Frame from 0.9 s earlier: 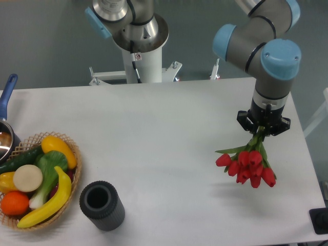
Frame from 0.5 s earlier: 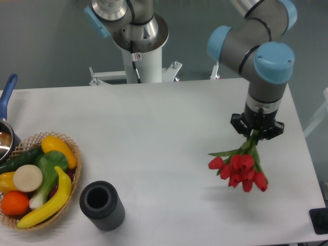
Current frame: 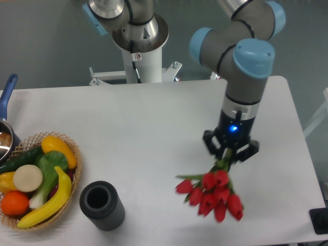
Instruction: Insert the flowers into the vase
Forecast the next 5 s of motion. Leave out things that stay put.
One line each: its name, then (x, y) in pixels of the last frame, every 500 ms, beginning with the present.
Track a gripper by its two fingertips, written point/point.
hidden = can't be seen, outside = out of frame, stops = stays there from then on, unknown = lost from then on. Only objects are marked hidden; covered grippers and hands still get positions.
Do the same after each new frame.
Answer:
bouquet of red tulips: (213, 190) (150, 204) (96, 213) (60, 210) (36, 207) (35, 210) (48, 207) (64, 200) (76, 193) (81, 186) (85, 180)
dark grey ribbed vase: (102, 206) (102, 206) (102, 206) (102, 206) (102, 206) (102, 206) (103, 205) (104, 205) (106, 203) (109, 199) (112, 195)
gripper: (227, 162)/(227, 162) (172, 203)/(172, 203) (121, 209)/(121, 209) (92, 215)/(91, 214) (61, 205)/(59, 203) (62, 212)/(61, 210) (74, 208)/(70, 202) (93, 211)/(80, 195) (128, 195)/(103, 170) (169, 185)/(141, 165) (256, 159)/(225, 150)

